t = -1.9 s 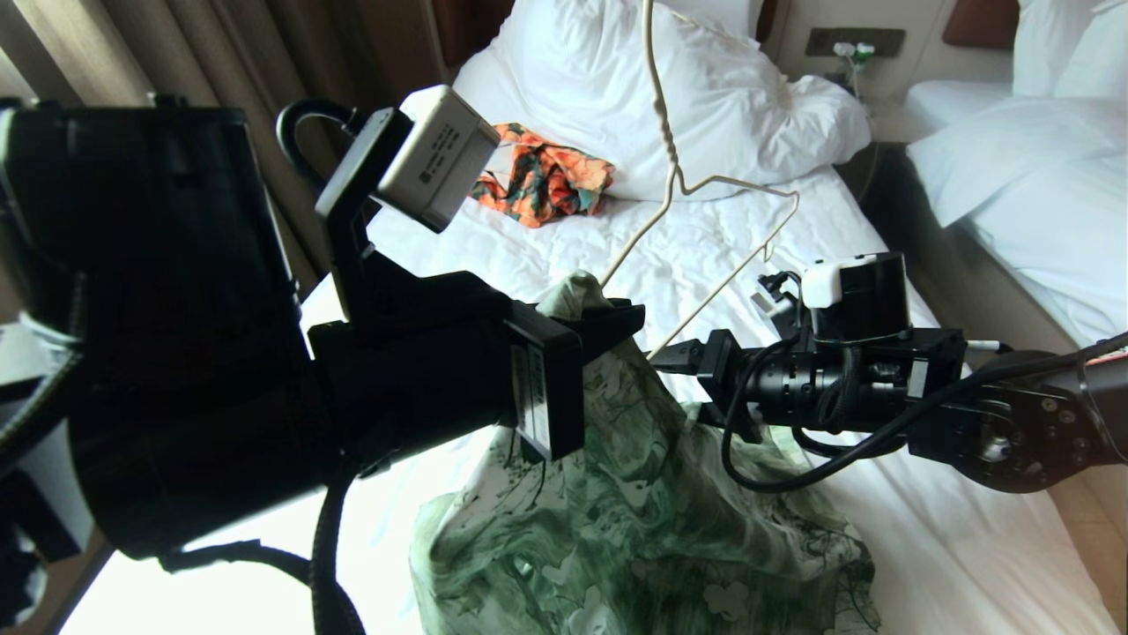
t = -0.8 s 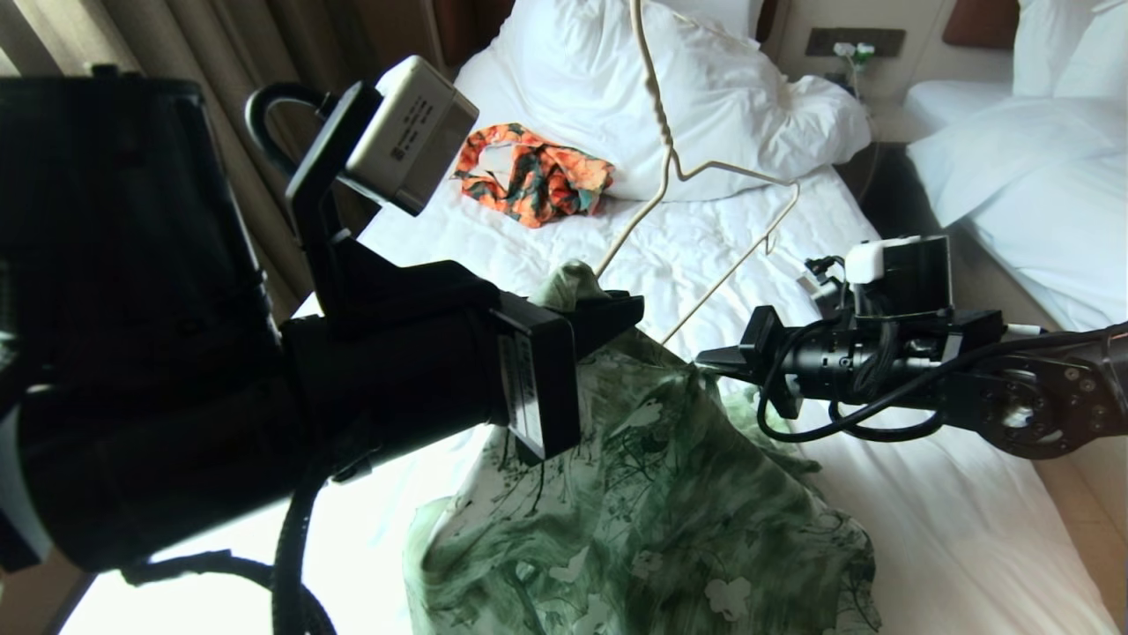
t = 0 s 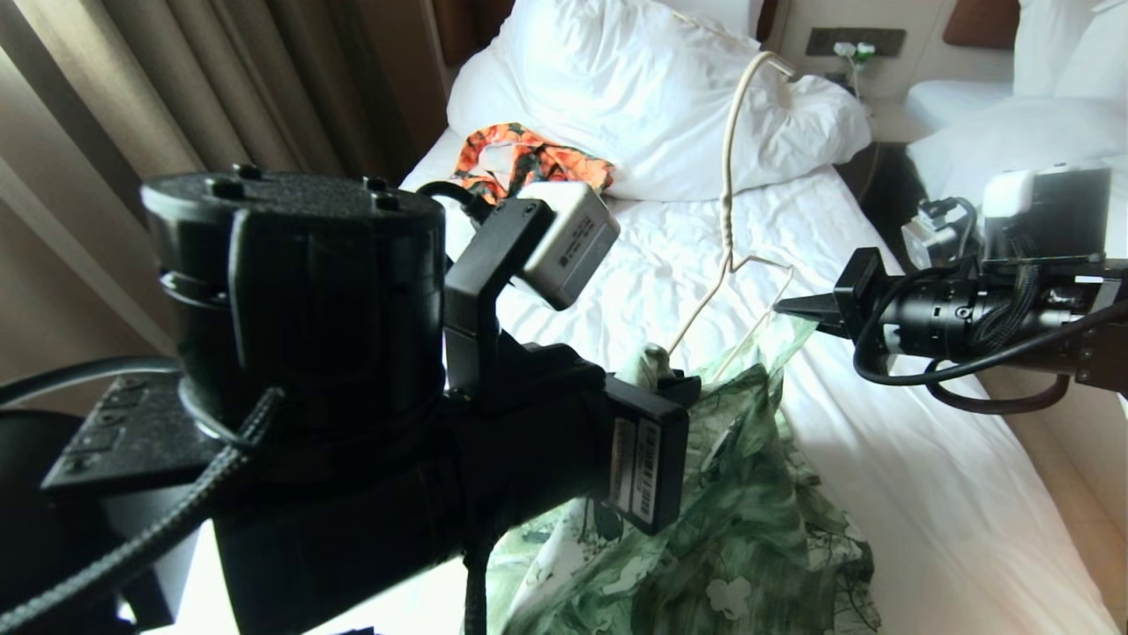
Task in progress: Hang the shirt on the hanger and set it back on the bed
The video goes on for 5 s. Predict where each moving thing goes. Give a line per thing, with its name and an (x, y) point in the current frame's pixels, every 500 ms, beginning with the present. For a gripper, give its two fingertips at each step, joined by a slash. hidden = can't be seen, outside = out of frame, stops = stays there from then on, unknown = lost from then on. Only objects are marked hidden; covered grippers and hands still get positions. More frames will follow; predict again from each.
green patterned shirt: (698, 522) (720, 523) (728, 525) (738, 520) (749, 514) (754, 507) (756, 502) (761, 502) (772, 493) (782, 481) (790, 475)
cream wire hanger: (705, 339) (724, 360) (726, 377) (747, 397) (769, 418) (776, 420) (775, 424) (793, 454) (823, 468) (851, 478) (879, 487)
robot's left gripper: (680, 377)/(689, 381) (692, 403)/(701, 408) (687, 454)/(697, 460) (713, 494)/(724, 501) (740, 534)/(751, 543) (735, 553)/(746, 562) (730, 571)/(740, 581) (742, 609)/(754, 621) outside outside outside
robot's right gripper: (767, 303)/(767, 304) (789, 278)/(790, 280) (794, 268)/(795, 269) (799, 250)/(800, 251) (805, 237)/(805, 238) (820, 240)/(821, 241) (838, 243)/(839, 244) (844, 251)/(845, 251) (856, 228)/(856, 229) (860, 222)/(860, 223) (850, 230)/(850, 230)

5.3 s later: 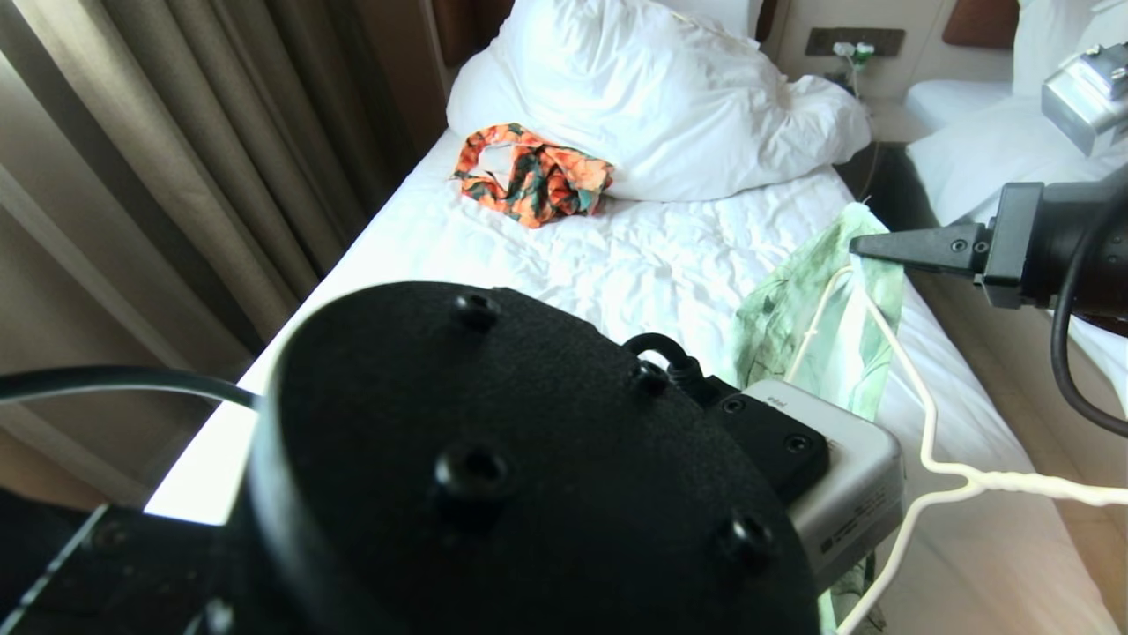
green patterned shirt: (797, 473) (797, 476) hidden hidden hidden (755, 588) (749, 582) (744, 574) (744, 572) (753, 563) (767, 556)
cream wire hanger: (895, 487) (907, 487) (923, 547) (903, 530) (877, 501) (861, 481) (857, 473) (855, 464) (862, 455) (864, 452) (877, 454)
robot's left gripper: outside outside outside (838, 630)/outside (818, 566)/(831, 576) (817, 548)/(830, 558) (812, 546)/(825, 555) (811, 543)/(824, 552) (809, 530)/(823, 540) (793, 553)/(807, 563) (812, 570)/(827, 581)
robot's right gripper: (842, 235)/(843, 236) (833, 236)/(833, 236) (864, 247)/(864, 248) (914, 345)/(915, 345) (963, 529)/(966, 529) (870, 584)/(901, 567) (815, 578)/(861, 550) (793, 604)/(843, 567) (804, 598)/(827, 581) (830, 521)/(831, 521) (874, 467)/(875, 467)

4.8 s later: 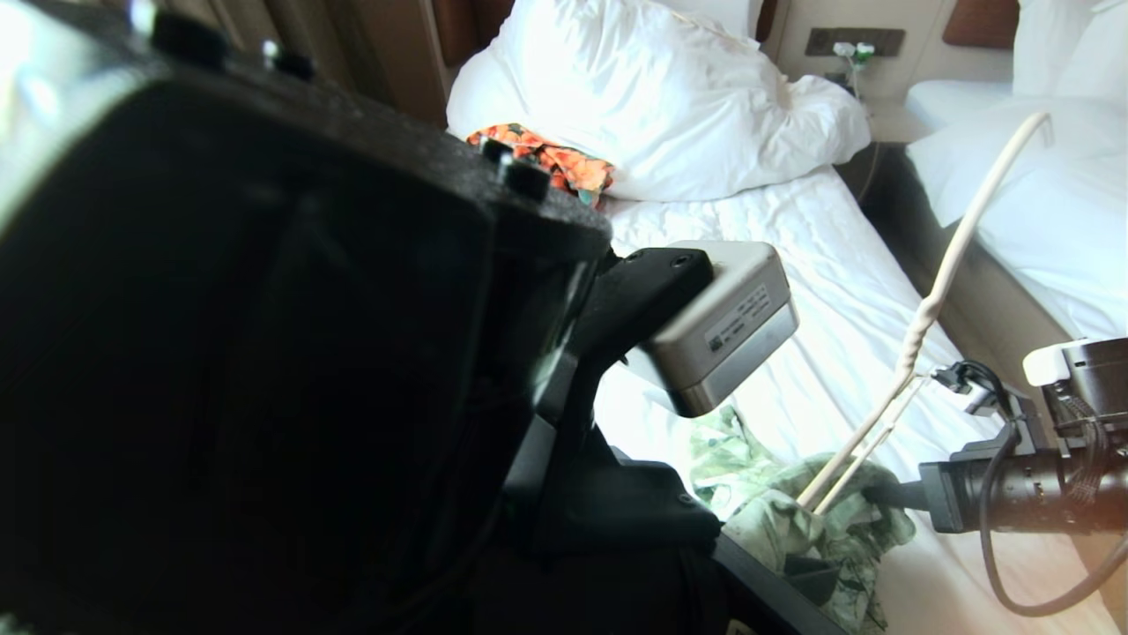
green patterned shirt: (761, 556) (775, 555) (793, 551) (815, 543) (828, 536) (815, 535) (811, 530) (811, 524) (811, 519) (812, 514) (819, 509)
cream wire hanger: (864, 452) (885, 461) (896, 476) (911, 493) (913, 489) (893, 458) (892, 445) (889, 442) (878, 432) (876, 418) (874, 420)
robot's left gripper: (802, 555)/(816, 565) (818, 581)/(833, 592) (828, 613)/(843, 625) (846, 614)/(860, 625) (838, 595)/(852, 606) (825, 560)/(839, 570) (827, 553)/(842, 565) (796, 531)/(809, 542) (772, 518)/(784, 529) (765, 495)/(776, 505) (770, 471)/(782, 481)
robot's right gripper: (860, 487)/(861, 487) (886, 443)/(888, 443) (906, 419)/(907, 419) (929, 414)/(930, 414) (943, 408)/(944, 409) (938, 413)/(939, 413) (944, 401)/(945, 402) (940, 397)/(941, 397) (939, 398)/(940, 398) (934, 393)/(935, 393) (948, 392)/(949, 392)

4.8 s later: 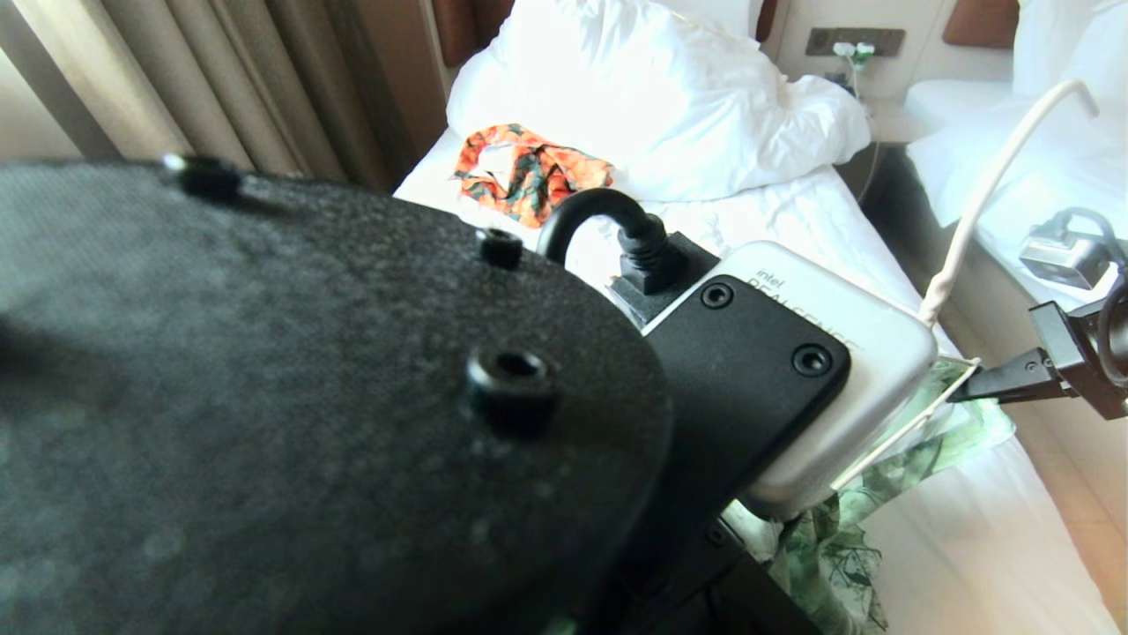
green patterned shirt: (814, 512) (825, 504) (835, 497) (849, 493) (860, 487) (870, 479) (881, 468) (890, 455) (897, 444) (907, 420) (901, 384)
cream wire hanger: (874, 420) (872, 420) (871, 420) (874, 422) (878, 425) (886, 424) (891, 408) (891, 379) (892, 350) (890, 310) (876, 252)
robot's left gripper: (769, 482)/(781, 493) (767, 477)/(778, 487) (758, 484)/(769, 495) (756, 484)/(767, 495) (761, 489)/(772, 499) (765, 493)/(775, 503) (804, 476)/(815, 485) (836, 440)/(847, 446) (849, 397)/(859, 401) (861, 365)/(871, 368) (841, 292)/(852, 294)
robot's right gripper: (939, 390)/(940, 391) (961, 366)/(962, 367) (981, 356)/(982, 357) (996, 356)/(997, 356) (1014, 345)/(1015, 345) (1011, 338)/(1012, 339) (1006, 316)/(1007, 316) (979, 282)/(979, 282) (974, 277)/(974, 278) (1041, 299)/(1040, 299) (1092, 324)/(1091, 324)

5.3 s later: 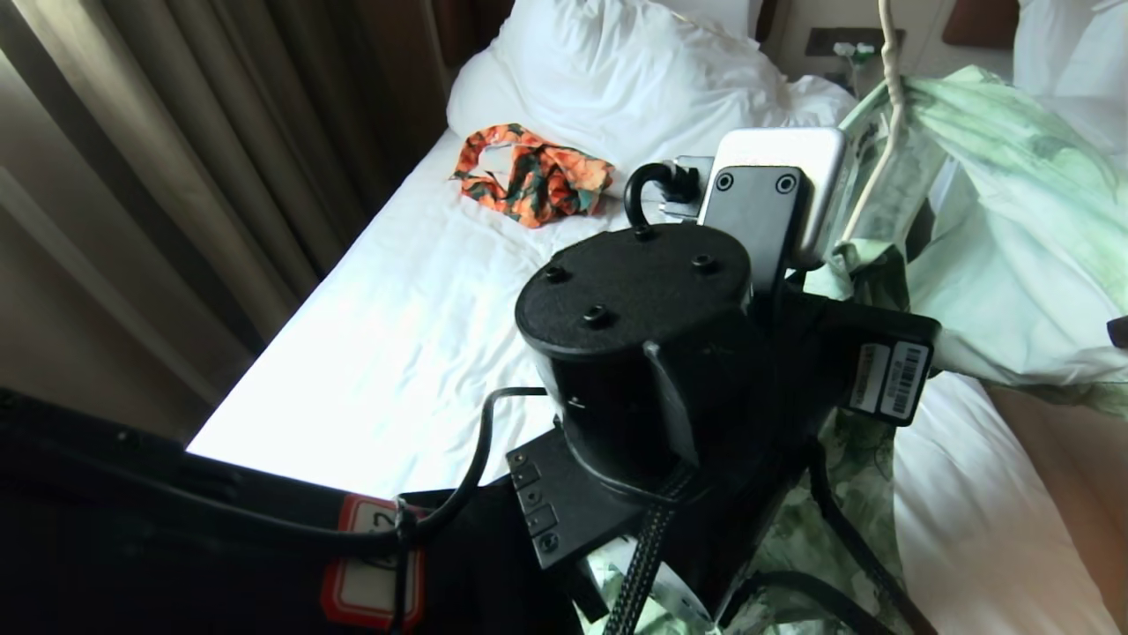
green patterned shirt: (881, 363) (825, 353) (840, 362) (878, 386) (920, 404) (922, 406) (918, 406) (896, 410) (869, 416) (841, 422) (826, 421)
cream wire hanger: (864, 215) (841, 182) (864, 195) (905, 234) (939, 264) (941, 264) (938, 259) (932, 254) (925, 249) (918, 244) (916, 232)
robot's left gripper: (830, 256)/(842, 258) (825, 227)/(837, 229) (840, 245)/(852, 247) (877, 283)/(890, 286) (901, 318)/(915, 322) (898, 319)/(911, 323) (895, 310)/(909, 314) (885, 307)/(900, 311) (824, 276)/(963, 309) (717, 137)/(924, 132) (592, 91)/(792, 59)
robot's right gripper: (1118, 326)/(1114, 326) outside outside outside outside (1022, 46)/outside (863, 80)/(880, 46) (847, 72)/(851, 67) (850, 65)/(854, 61) (853, 43)/(858, 40) (876, 16)/(881, 14)

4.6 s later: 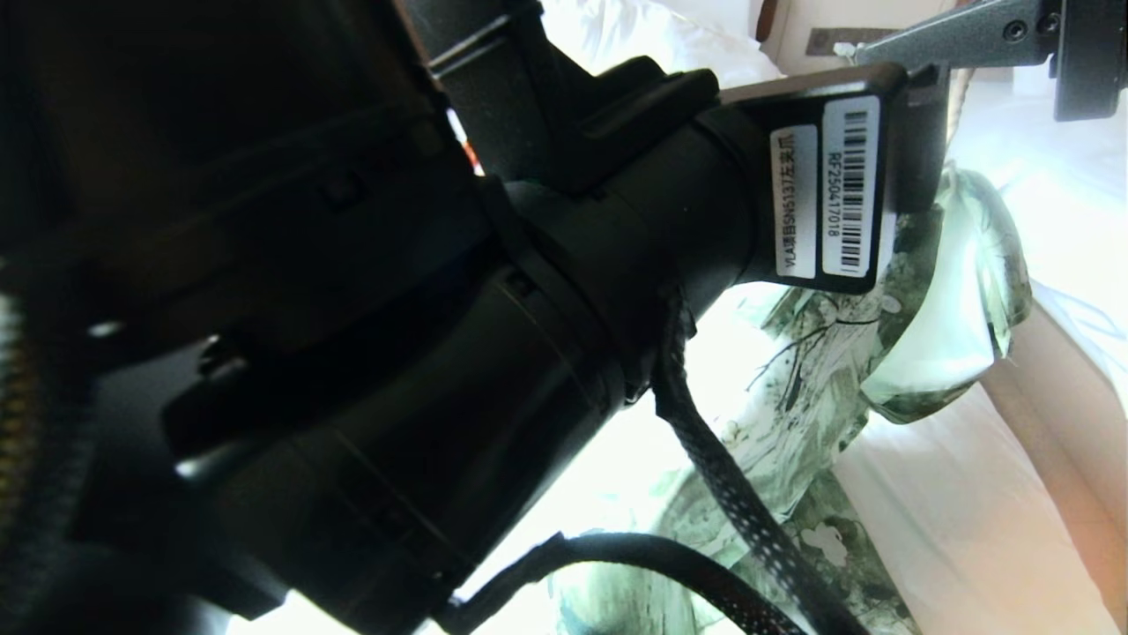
green patterned shirt: (835, 423) (823, 420) (811, 416) (812, 370) (813, 324) (816, 288) (820, 274) (824, 270) stops
cream wire hanger: (916, 243) (916, 229) (916, 215) (922, 166) (927, 117) (933, 84) (941, 82) (937, 92) (920, 101) (918, 98) (927, 92)
robot's left gripper: (699, 114)/(917, 98) (557, 95)/(740, 67) (445, 171)/(473, 169) (328, 224)/(331, 224) (272, 232)/(274, 232) (228, 259)/(230, 259) (254, 275)/(256, 274) (424, 324)/(461, 332) (539, 301)/(627, 323) (573, 285)/(670, 308) (615, 291)/(626, 294)
robot's right gripper: (855, 36)/(860, 32) (878, 15)/(884, 13) (900, 6)/(905, 5) outside outside outside outside outside outside outside outside

